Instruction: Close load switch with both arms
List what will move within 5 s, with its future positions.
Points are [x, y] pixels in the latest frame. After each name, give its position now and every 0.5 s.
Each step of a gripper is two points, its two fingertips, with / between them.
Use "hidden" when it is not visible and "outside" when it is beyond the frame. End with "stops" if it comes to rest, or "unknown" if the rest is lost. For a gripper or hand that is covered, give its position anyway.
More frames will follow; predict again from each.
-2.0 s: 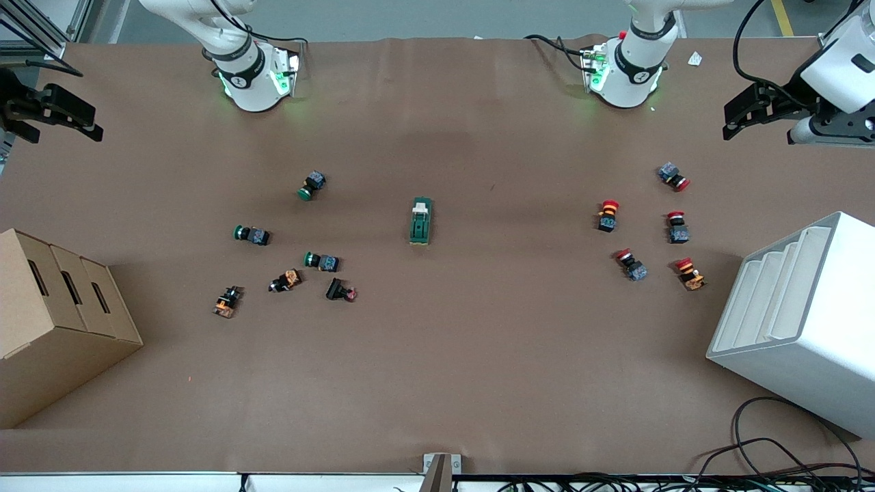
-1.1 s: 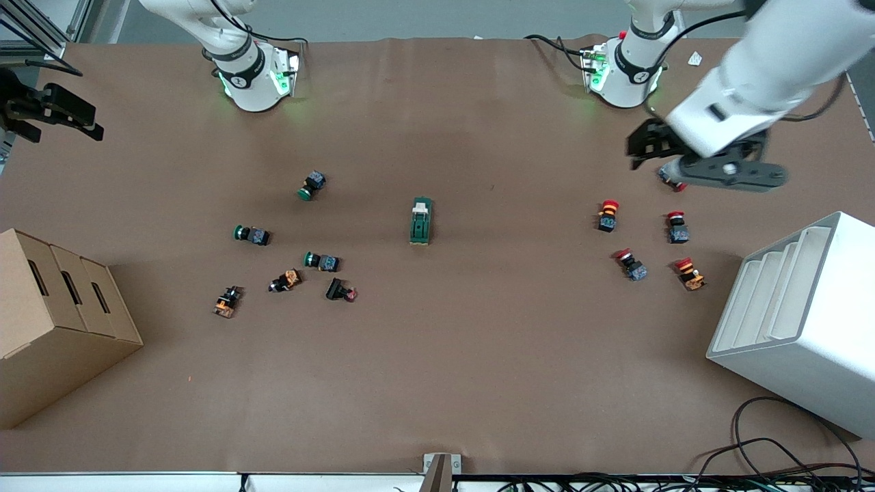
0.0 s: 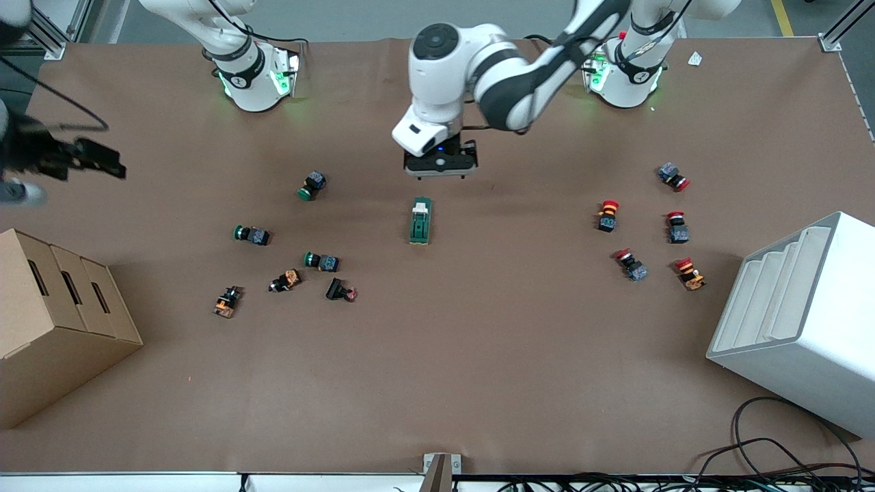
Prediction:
robot's left gripper: [421, 177]/[461, 175] [400, 184]/[435, 183] [399, 189]/[431, 191] [403, 200]/[436, 203] [406, 209]/[438, 212] stops
robot's right gripper: [68, 174]/[122, 172] [140, 194]/[185, 202] [268, 194]/[303, 216] [342, 196]/[370, 220] [379, 207]/[405, 229] [395, 206]/[419, 228] [407, 205]/[428, 226] [416, 205]/[436, 226] [417, 206]/[437, 227] [416, 216]/[435, 239] [417, 224]/[435, 248]

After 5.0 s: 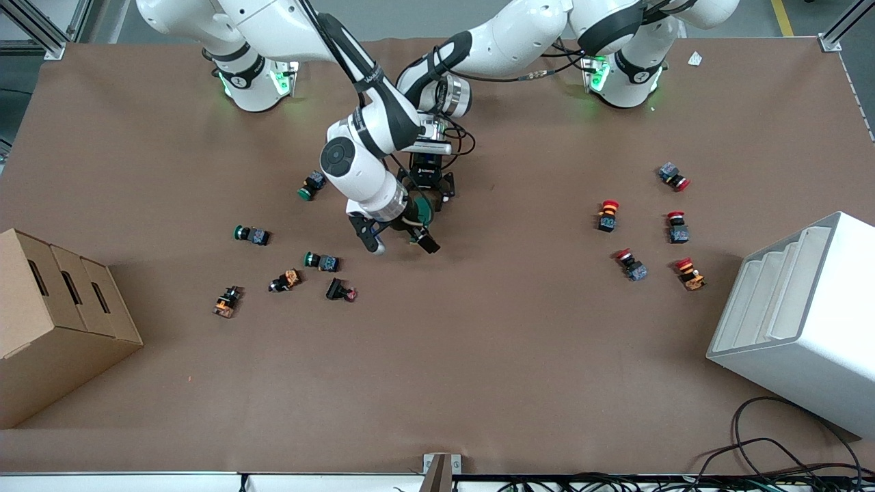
robot's left gripper: [406, 210]/[439, 213] [406, 210]/[439, 213] [406, 210]/[439, 213] [409, 211]/[441, 212] [411, 212]/[444, 206] [402, 226]/[439, 217] [459, 264]/[504, 255] [488, 282]/[537, 274] [537, 296]/[588, 289] [572, 288]/[625, 283] [640, 265]/[697, 261]
robot's right gripper: [418, 225]/[436, 249] [420, 234]/[438, 259] [421, 241]/[438, 266] [389, 255]/[410, 280] [278, 252]/[310, 269] [170, 238]/[212, 246] [111, 228]/[158, 231] [94, 219]/[145, 219] [88, 214]/[140, 215] [80, 207]/[132, 208] [76, 203]/[129, 205]

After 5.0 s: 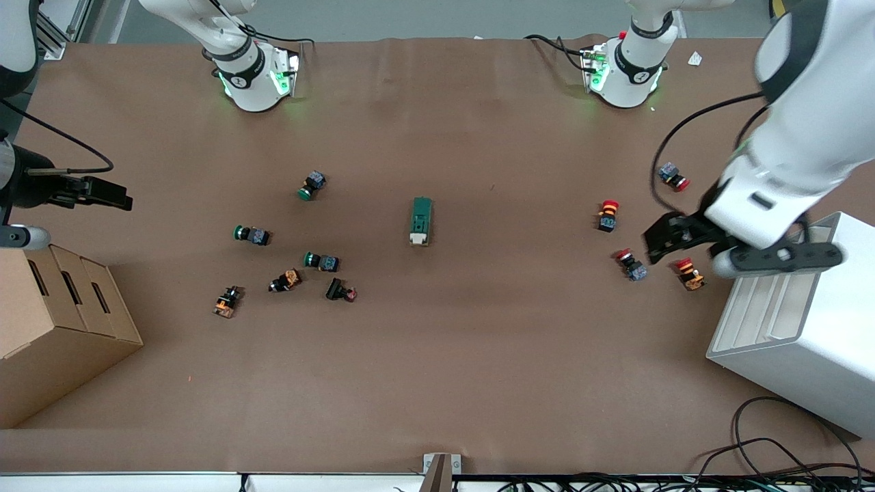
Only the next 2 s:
robot's left gripper: [648, 261]/[705, 258] [721, 197]/[783, 197] [718, 154]/[775, 155] stops
robot's right gripper: [76, 203]/[129, 205] [74, 202]/[127, 204] [65, 201]/[120, 203] [65, 197]/[120, 199] [57, 171]/[112, 172]

